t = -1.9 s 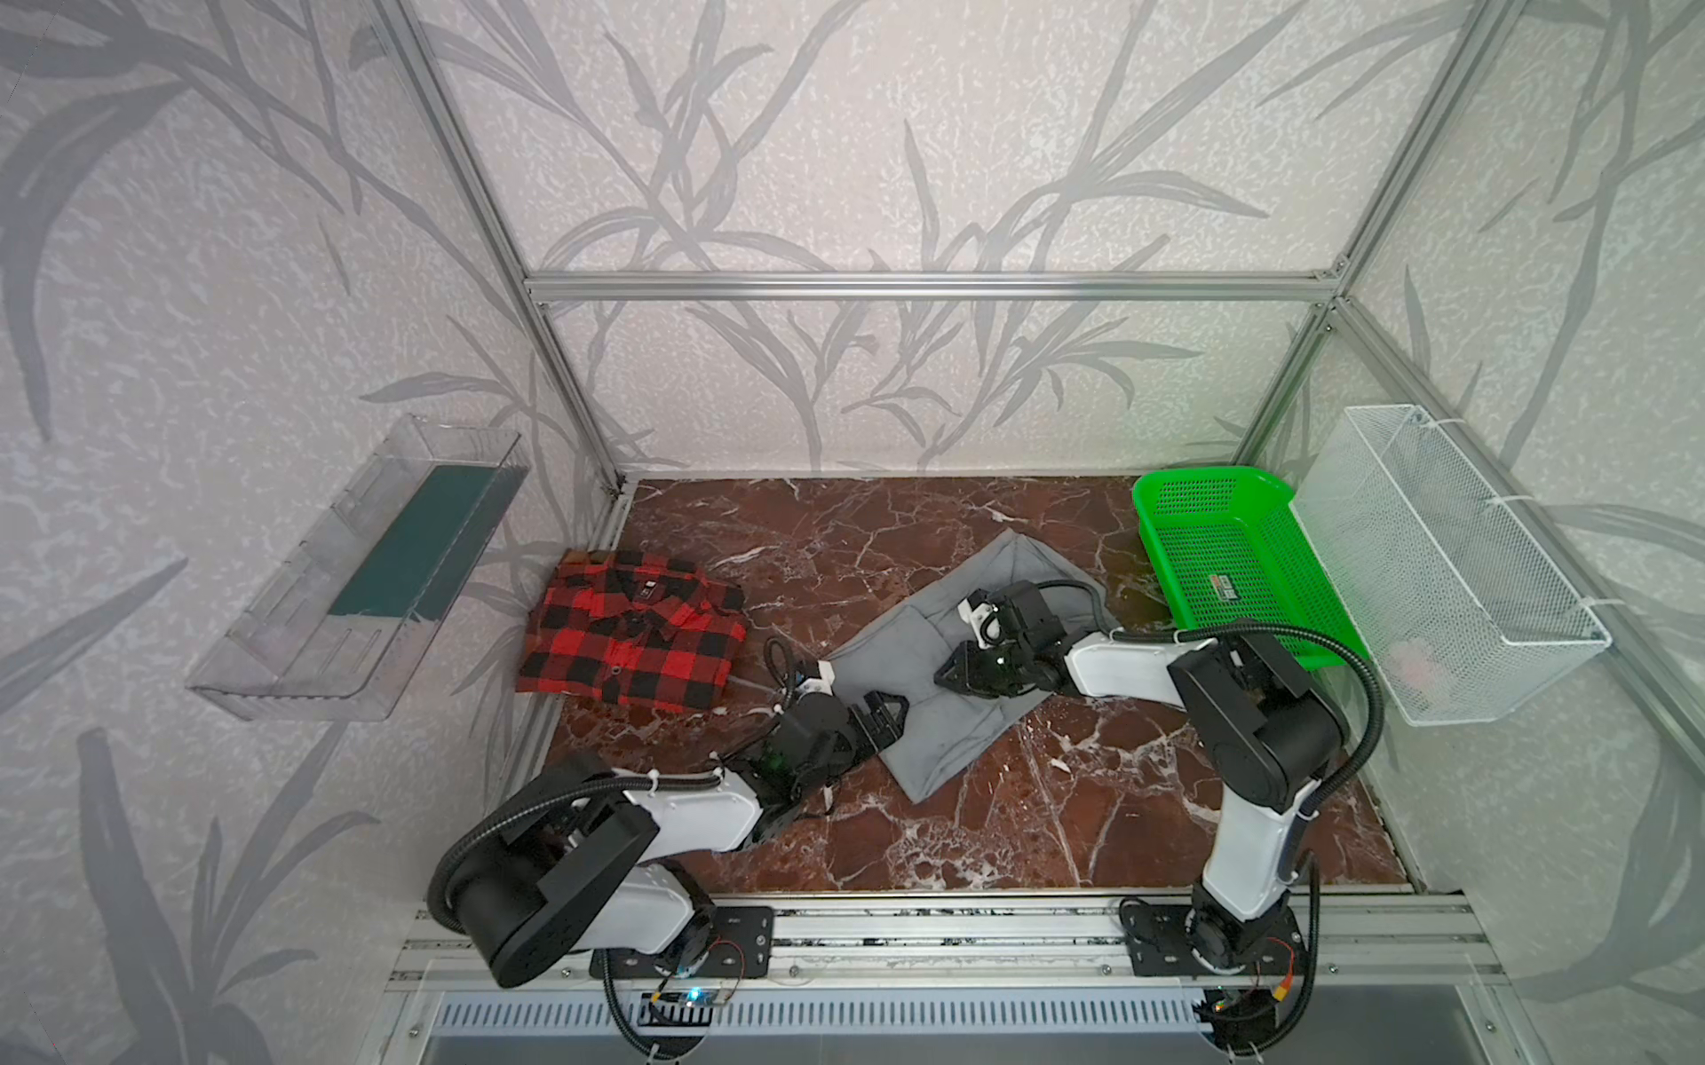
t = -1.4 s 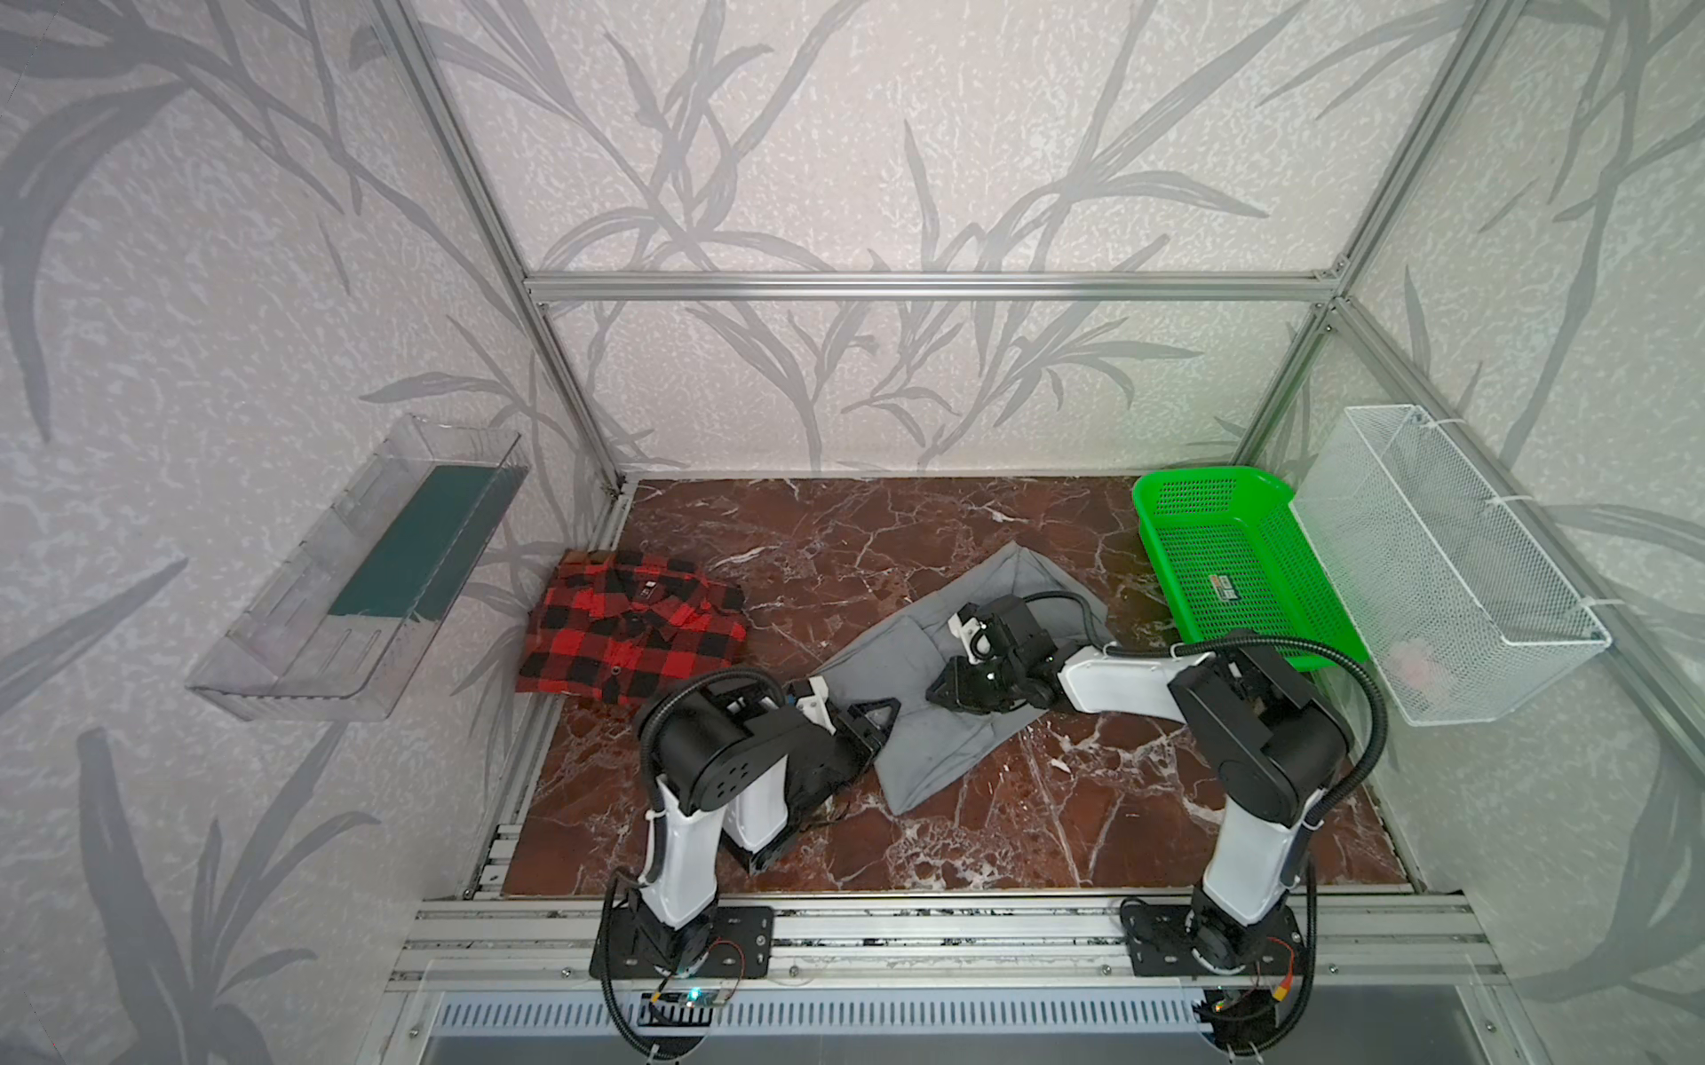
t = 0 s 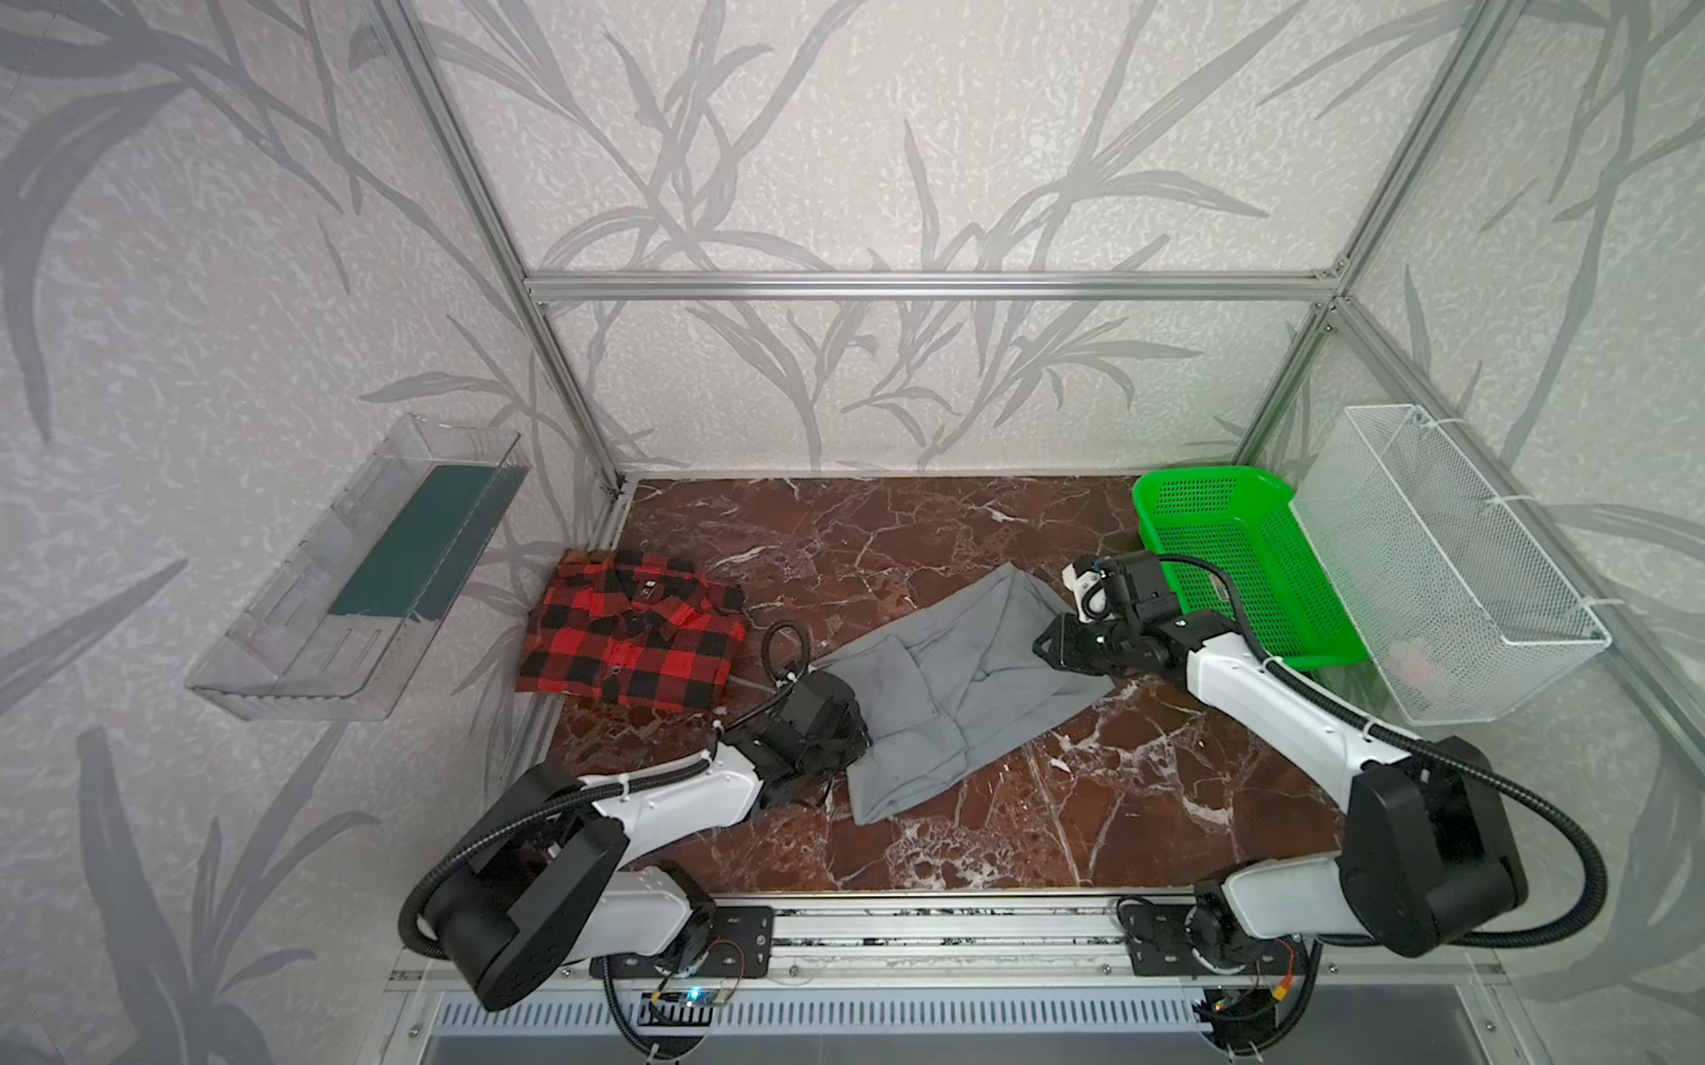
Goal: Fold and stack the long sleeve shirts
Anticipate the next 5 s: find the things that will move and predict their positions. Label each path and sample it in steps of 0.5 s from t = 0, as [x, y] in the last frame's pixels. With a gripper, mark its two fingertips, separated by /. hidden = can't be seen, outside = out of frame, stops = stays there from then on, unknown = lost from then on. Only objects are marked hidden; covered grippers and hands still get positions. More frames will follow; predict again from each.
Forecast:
grey long sleeve shirt: [954, 692] [919, 708] [886, 715] [885, 712] [891, 709] [901, 708] stops
robot's left gripper: [861, 733]/[863, 732] [806, 731]/[808, 731] [773, 700]/[775, 700] [801, 686]/[802, 686] [837, 685]/[838, 686] [884, 702]/[886, 703] [897, 698]/[914, 706] [923, 694]/[950, 706] [971, 641]/[1009, 645] [824, 706]/[860, 709] [838, 757]/[872, 755]
robot's right gripper: [1035, 647]/[1048, 650] [1039, 669]/[1052, 672] [1012, 701]/[1024, 703] [989, 710]/[1000, 711] [983, 708]/[994, 709] [985, 706]/[994, 708] [992, 701]/[1001, 703] [1006, 679]/[1015, 682] [981, 714]/[991, 715] [983, 691]/[1006, 692] [946, 667]/[972, 667]

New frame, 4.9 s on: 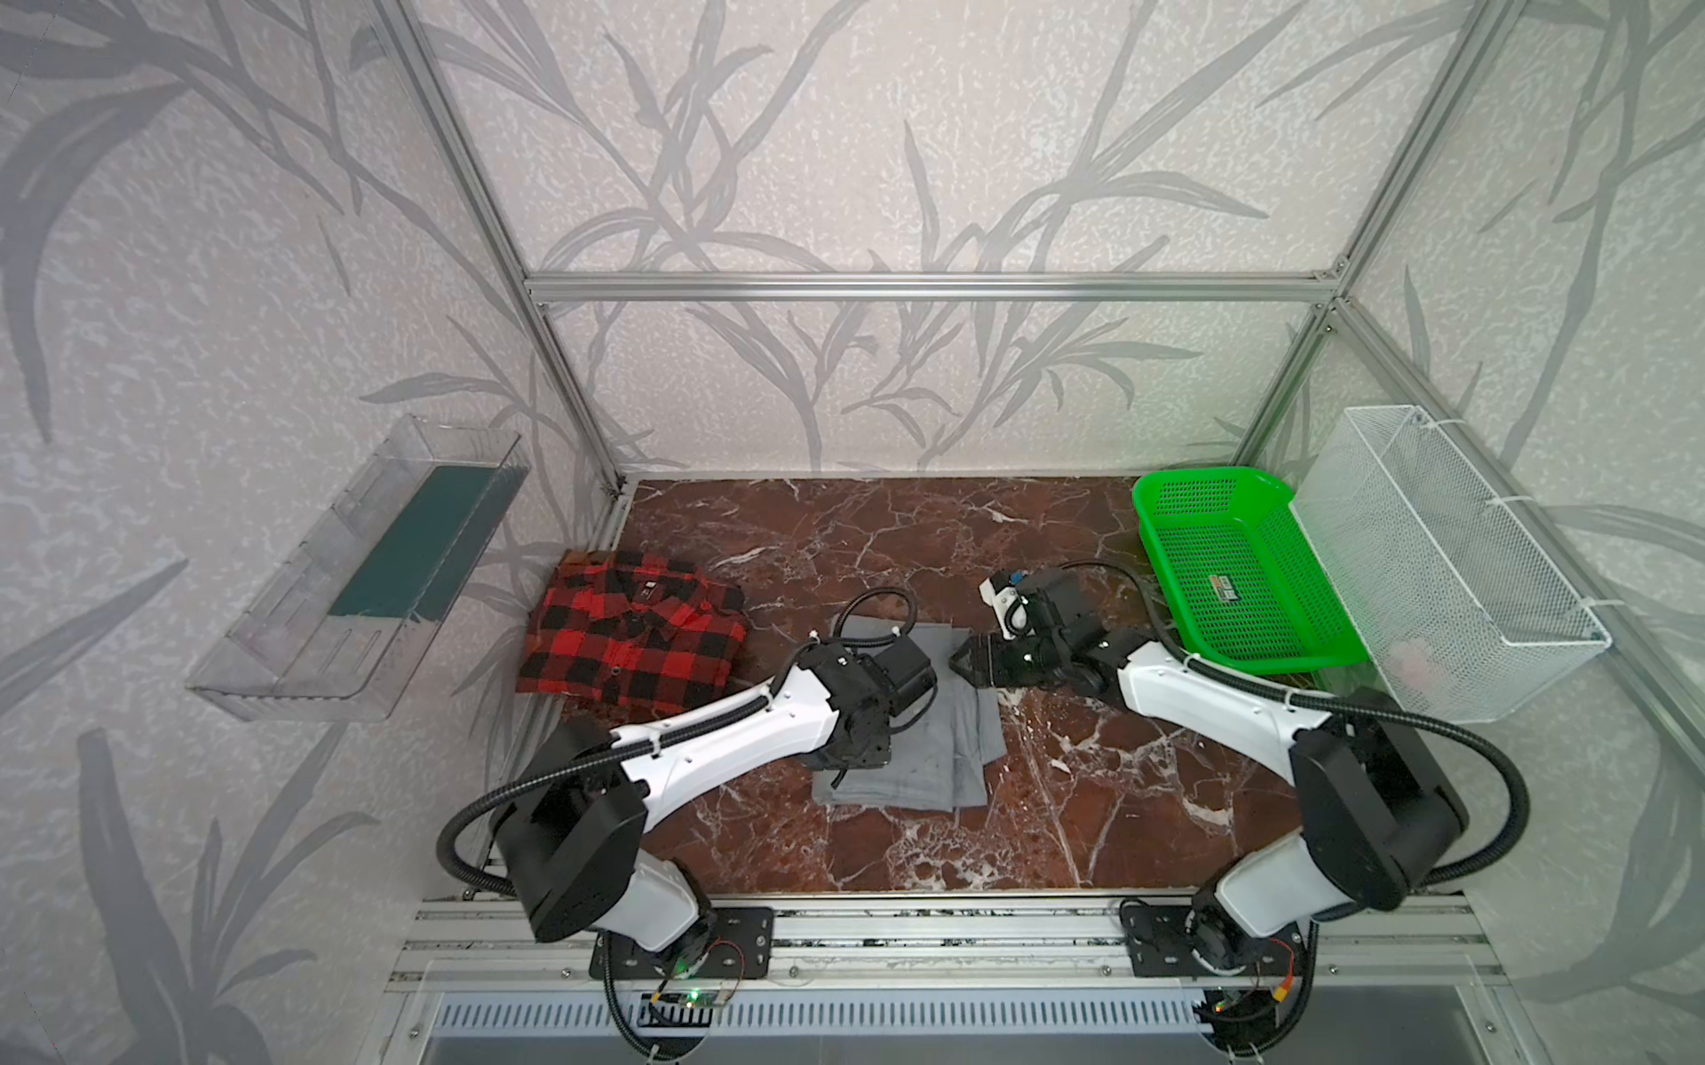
grey long sleeve shirt: [908, 714] [909, 713] [918, 700] [939, 689] [954, 690] [951, 730] stops
robot's left gripper: [829, 753]/[864, 751] [856, 762]/[889, 759] [862, 754]/[896, 750] [875, 757]/[909, 755] [855, 742]/[890, 742] [829, 713]/[865, 710] [873, 761]/[908, 763] [908, 775]/[943, 775] [917, 788]/[951, 786] stops
robot's right gripper: [951, 663]/[976, 663] [933, 666]/[953, 665] [951, 644]/[951, 644] [991, 644]/[991, 644] [1011, 680]/[1011, 680] [1016, 700]/[1033, 706] [1033, 698]/[1082, 716] [1031, 759]/[1077, 779] [1016, 750]/[1053, 766] [1001, 747]/[1029, 756] [991, 749]/[1014, 754]

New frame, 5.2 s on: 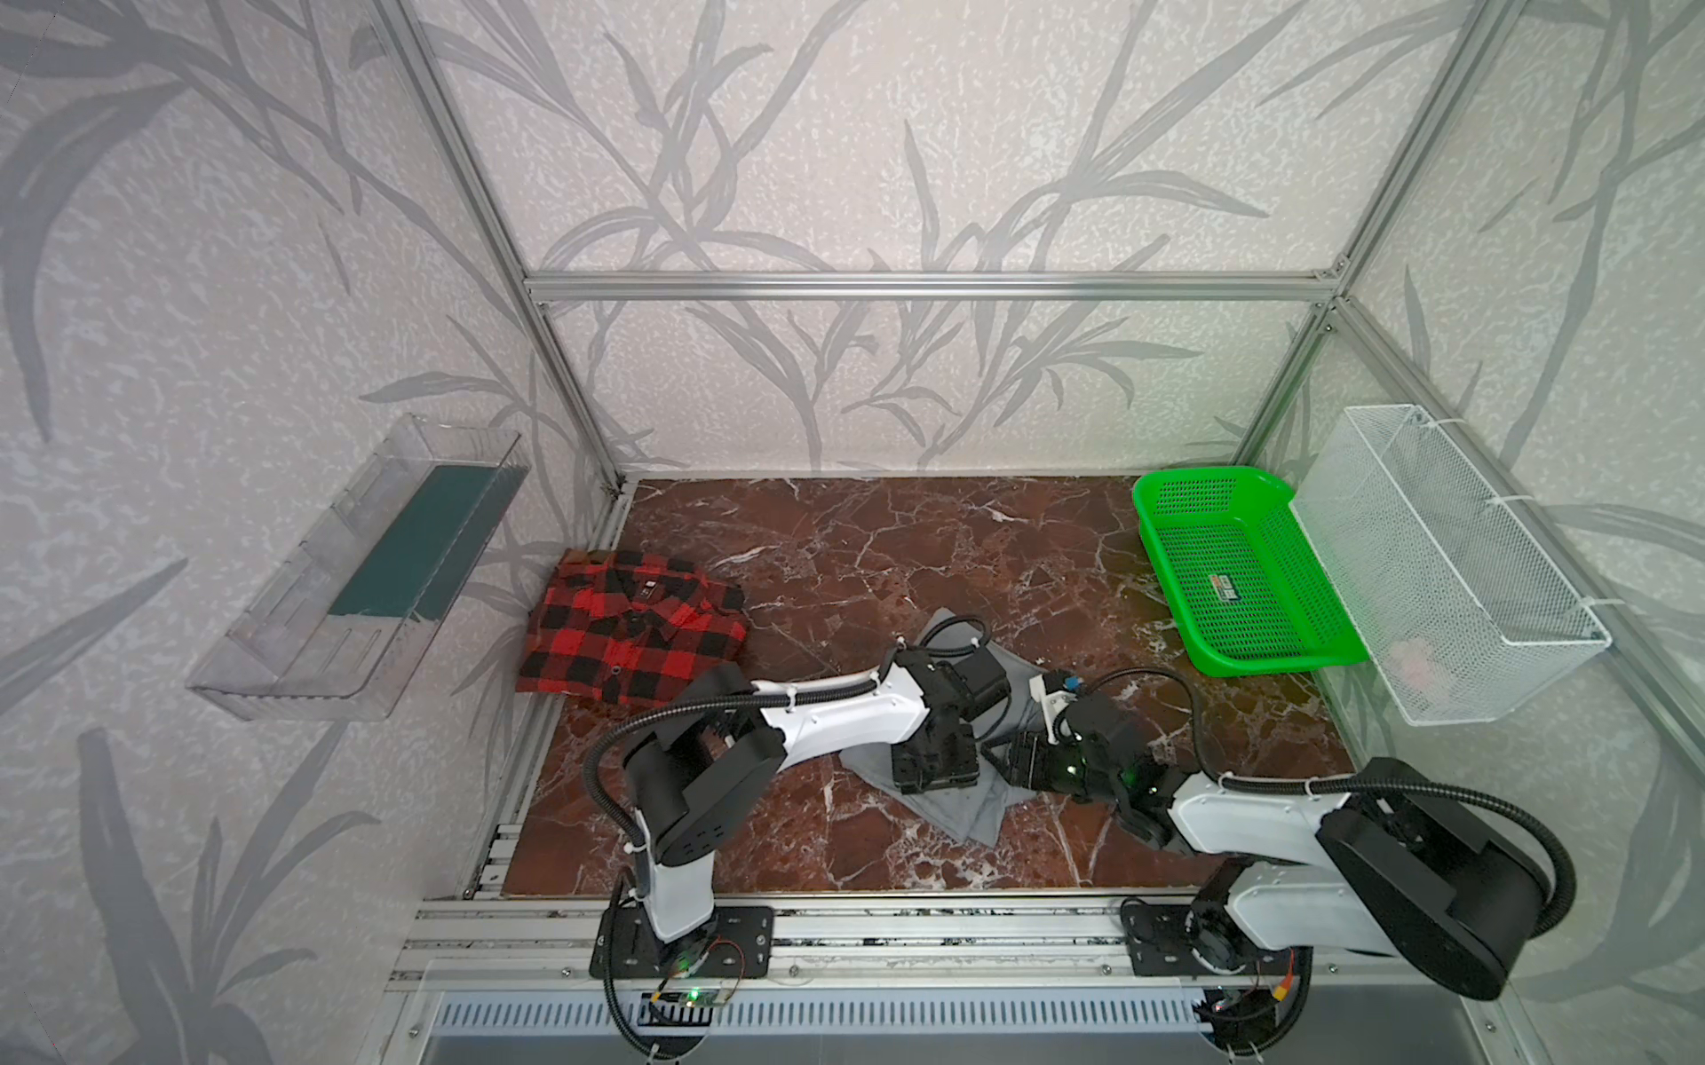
grey long sleeve shirt: [948, 727] [935, 716] [1031, 685] [1101, 713] [1070, 734] [1015, 749] [959, 764] [948, 767] [947, 767] [941, 772] [935, 759]
robot's left gripper: [930, 792]/[964, 787] [929, 786]/[963, 780] [895, 710]/[930, 698] [860, 689]/[893, 675] [837, 706]/[866, 690] [781, 741]/[810, 722] [735, 756]/[770, 733] [770, 791]/[802, 767] [796, 796]/[826, 772] [835, 753]/[865, 732] [907, 642]/[938, 627]
robot's right gripper: [982, 749]/[1003, 752] [980, 724]/[981, 724] [1033, 687]/[1035, 687] [1120, 686]/[1123, 685] [1023, 705]/[1026, 703] [910, 774]/[919, 764] [868, 802]/[895, 775] [942, 719]/[966, 708] [1021, 785]/[1041, 781] [1011, 841]/[1022, 840] [917, 857]/[930, 854]

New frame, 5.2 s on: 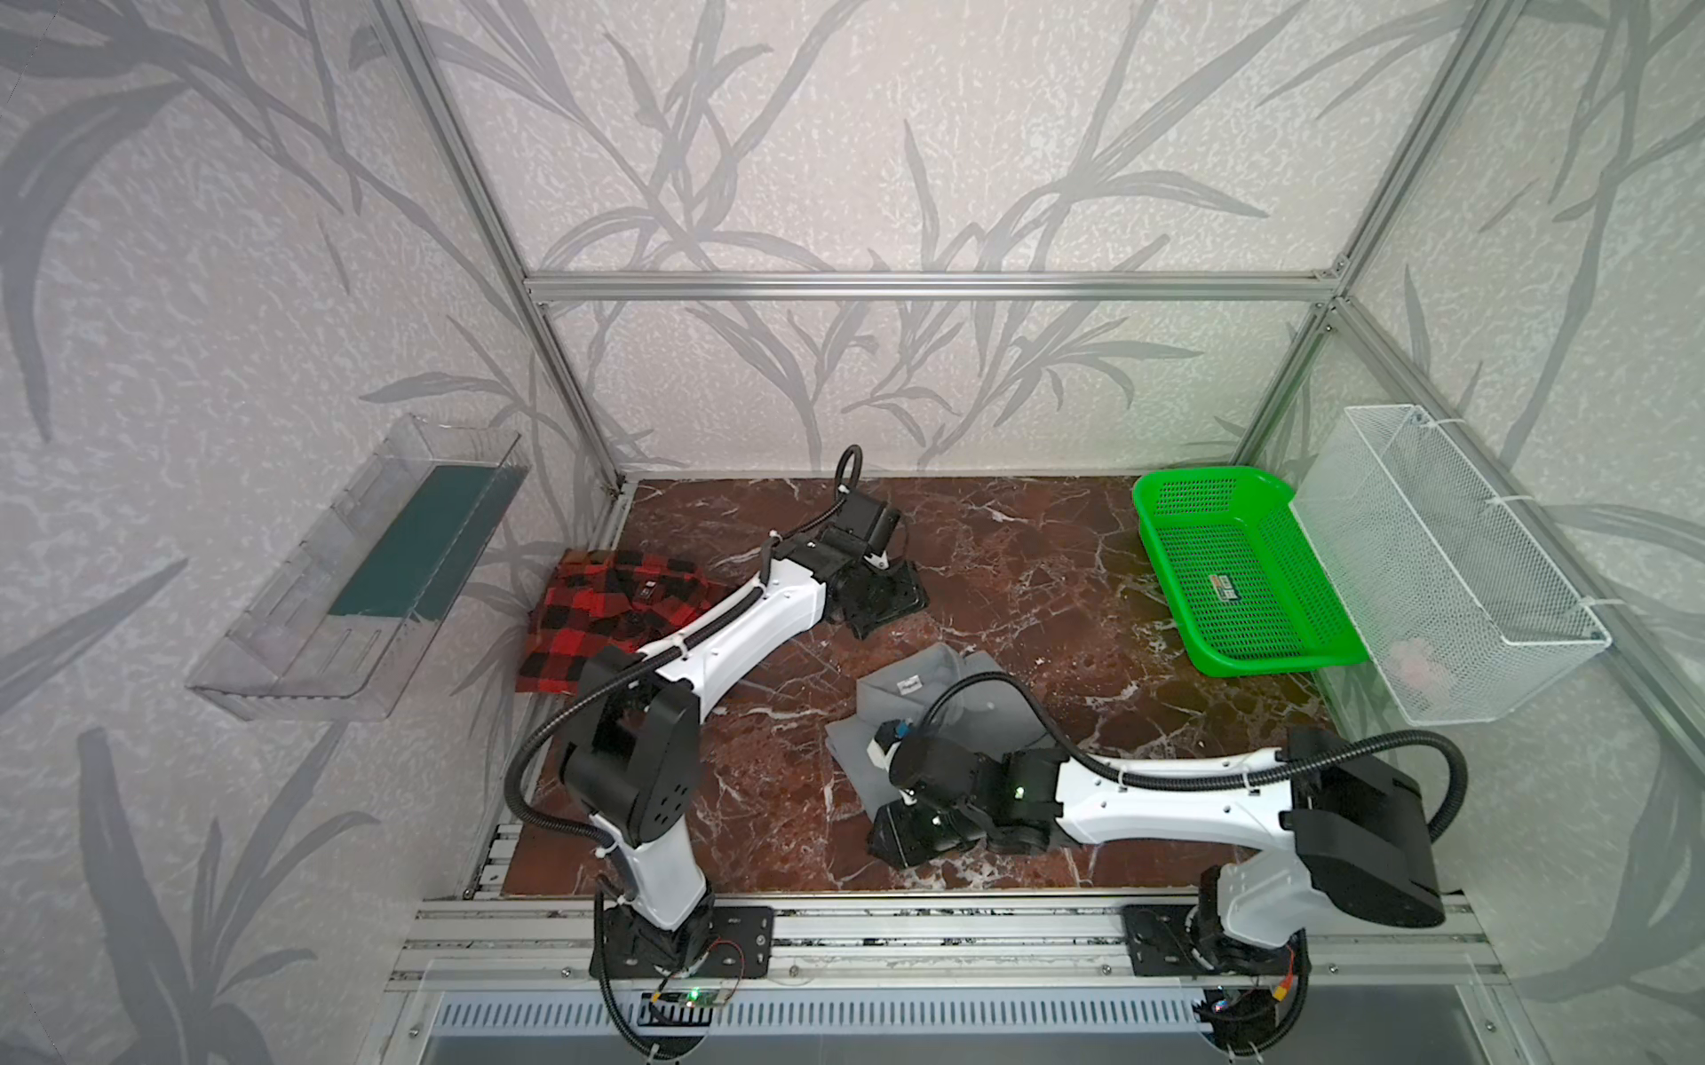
grey long sleeve shirt: [932, 748] [932, 748] [927, 748] [911, 748] [911, 748] [908, 747] [900, 745] [887, 748] [842, 663] [719, 620] [661, 604]
robot's left gripper: [895, 611]/[927, 598] [829, 690]/[864, 675] [805, 746]/[840, 729] [798, 793]/[844, 775] [803, 836]/[856, 814] [838, 813]/[880, 784] [867, 800]/[877, 794] [855, 790]/[855, 790] [803, 674]/[804, 673] [680, 627]/[681, 627] [616, 612]/[617, 612]
robot's right gripper: [869, 850]/[885, 843] [1006, 730]/[1015, 730] [993, 753]/[998, 753] [975, 725]/[1009, 721] [974, 743]/[1008, 735] [967, 746]/[997, 740] [942, 750]/[970, 743] [935, 761]/[937, 761] [877, 698]/[879, 697] [751, 653]/[753, 652] [686, 637]/[688, 636]

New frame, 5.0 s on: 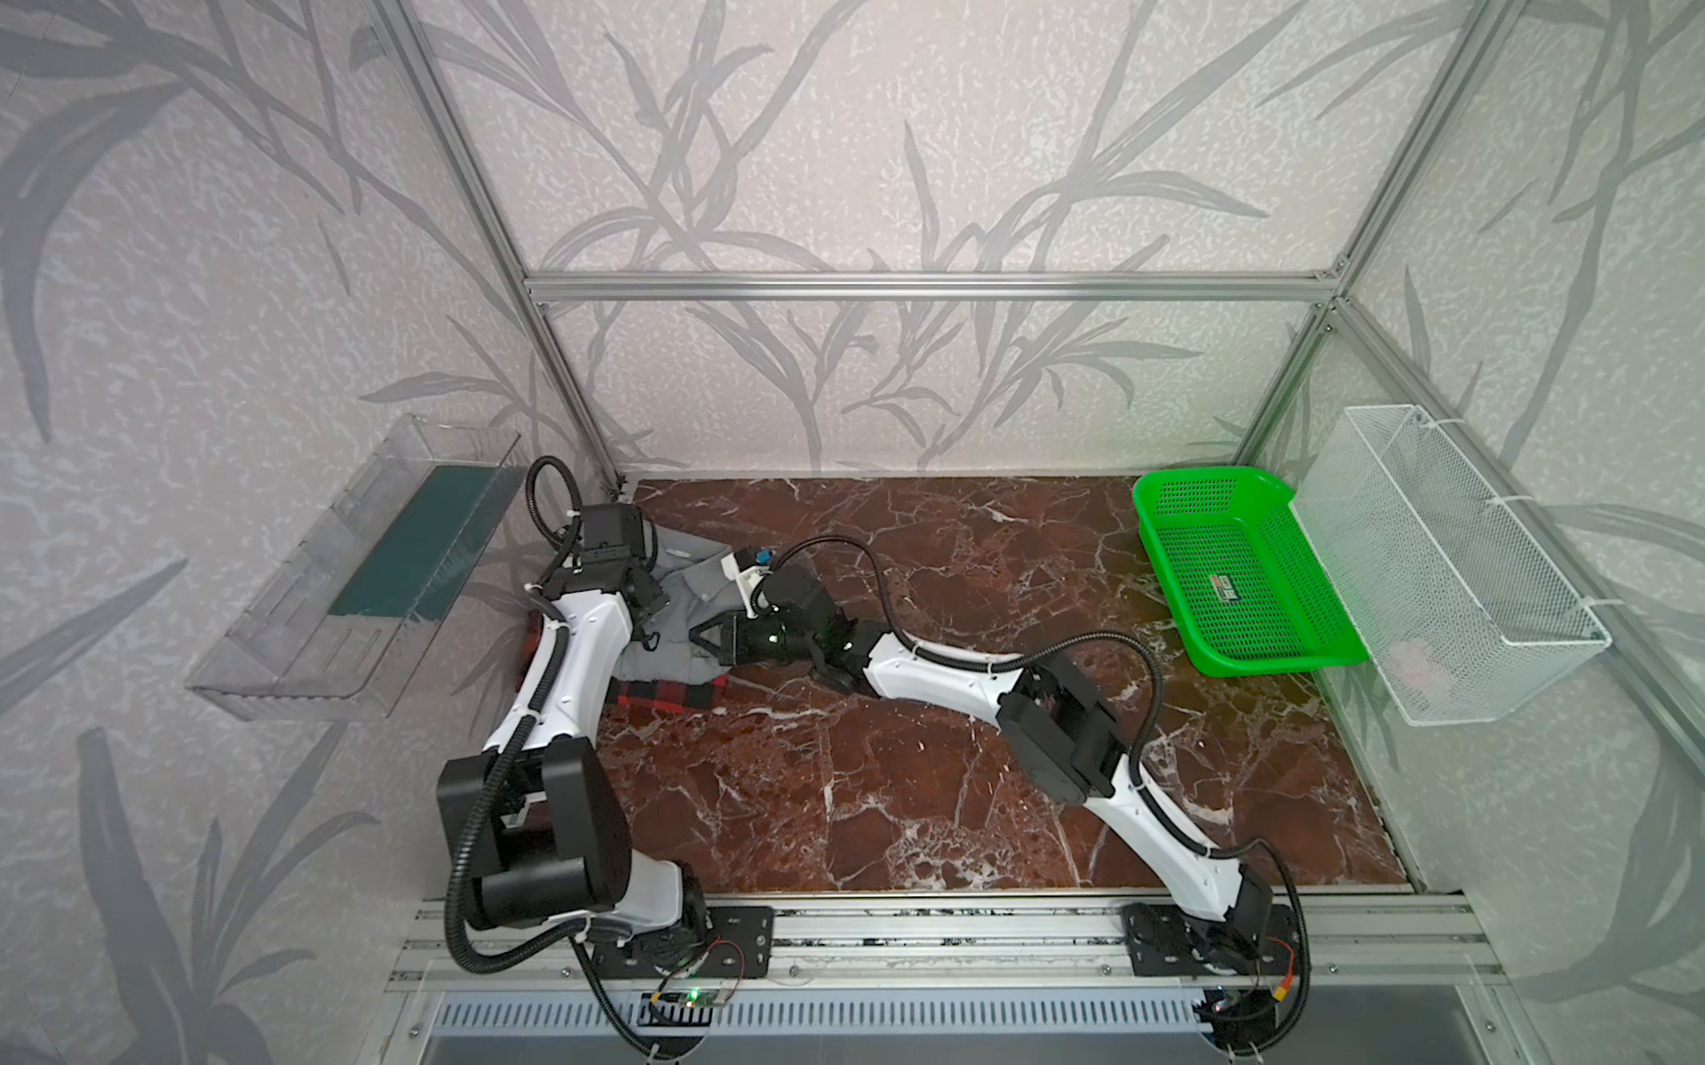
grey long sleeve shirt: [661, 604] [634, 602] [626, 623] stops
robot's left gripper: [616, 612]/[616, 612] [589, 598]/[590, 598] [585, 598]/[602, 584] [587, 579]/[641, 539] [598, 563]/[658, 527] [592, 561]/[653, 523] [602, 601]/[664, 555] [598, 624]/[665, 580] [630, 668]/[698, 637] [642, 638]/[710, 619] [652, 631]/[717, 614]
robot's right gripper: [685, 637]/[688, 636] [650, 637]/[652, 637] [655, 659]/[658, 659] [657, 660]/[659, 660] [662, 661]/[688, 659] [680, 598]/[718, 596] [808, 549]/[870, 524] [1021, 579]/[1088, 560] [1118, 612]/[1192, 614] stops

